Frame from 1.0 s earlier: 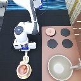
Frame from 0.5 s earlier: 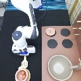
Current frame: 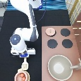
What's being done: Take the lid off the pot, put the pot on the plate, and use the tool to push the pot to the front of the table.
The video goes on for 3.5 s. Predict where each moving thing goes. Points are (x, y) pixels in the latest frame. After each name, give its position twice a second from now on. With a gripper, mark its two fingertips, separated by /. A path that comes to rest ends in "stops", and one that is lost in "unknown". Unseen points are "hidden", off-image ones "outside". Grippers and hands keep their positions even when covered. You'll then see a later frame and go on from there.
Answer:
cream slotted spatula: (25, 61) (26, 57) (26, 53) (27, 47) (29, 45) (31, 43) (31, 41) (31, 40)
gripper: (25, 55)/(27, 55) (25, 52)/(27, 52) (25, 48)/(27, 48) (26, 43)/(28, 43) (28, 41)/(30, 41) (30, 39)/(32, 39) (30, 38)/(33, 37) (26, 36)/(34, 36)

